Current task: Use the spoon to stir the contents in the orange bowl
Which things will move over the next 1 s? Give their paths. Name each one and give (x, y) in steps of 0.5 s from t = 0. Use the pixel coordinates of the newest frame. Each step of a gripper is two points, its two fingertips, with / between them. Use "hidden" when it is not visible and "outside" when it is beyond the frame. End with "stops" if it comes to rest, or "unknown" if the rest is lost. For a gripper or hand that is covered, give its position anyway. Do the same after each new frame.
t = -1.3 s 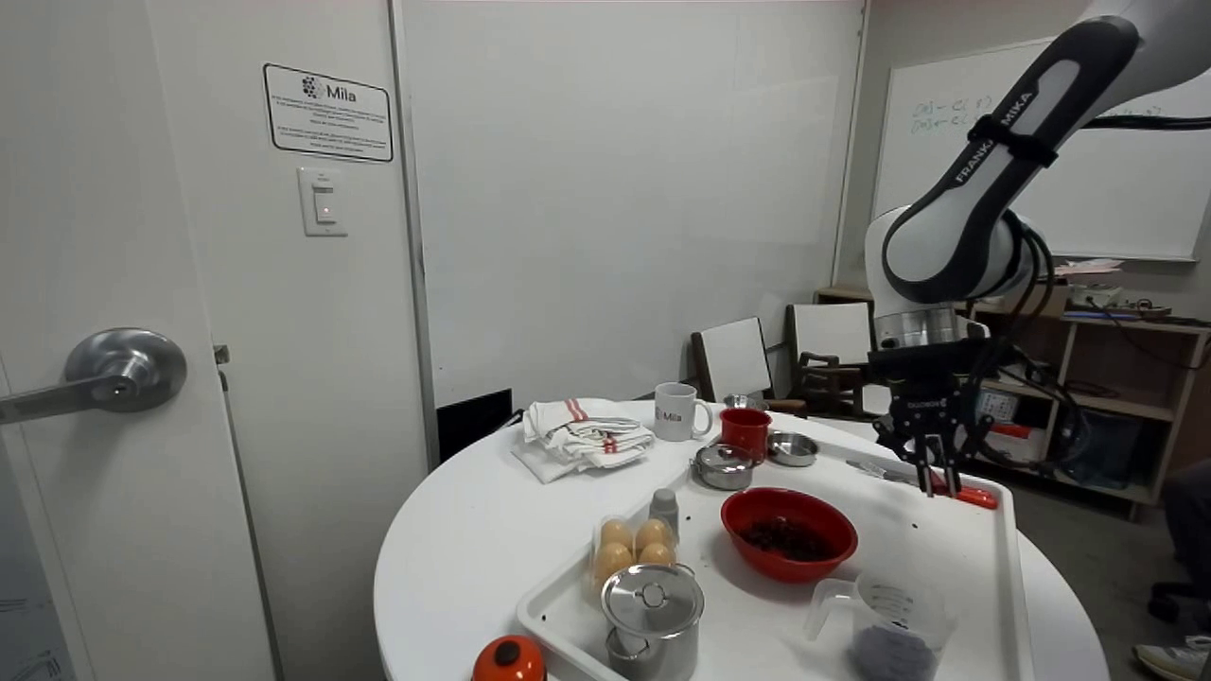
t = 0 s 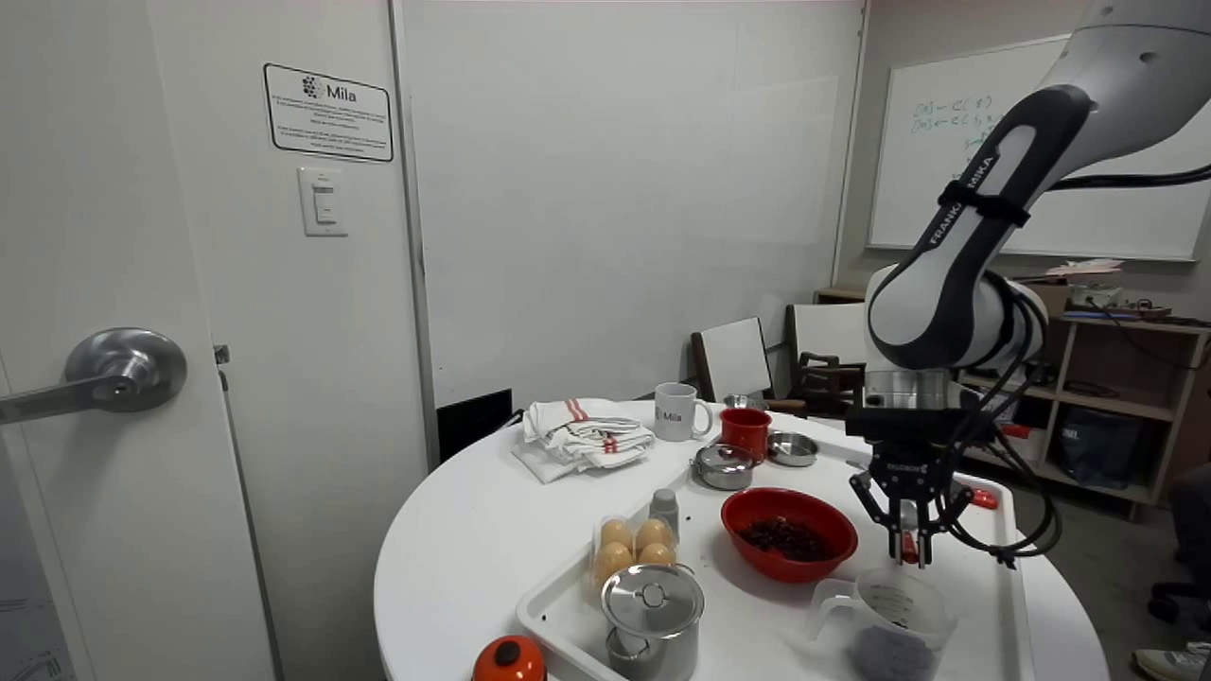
gripper: (921, 567)/(904, 564) (921, 574)/(882, 567) (926, 566)/(848, 546)

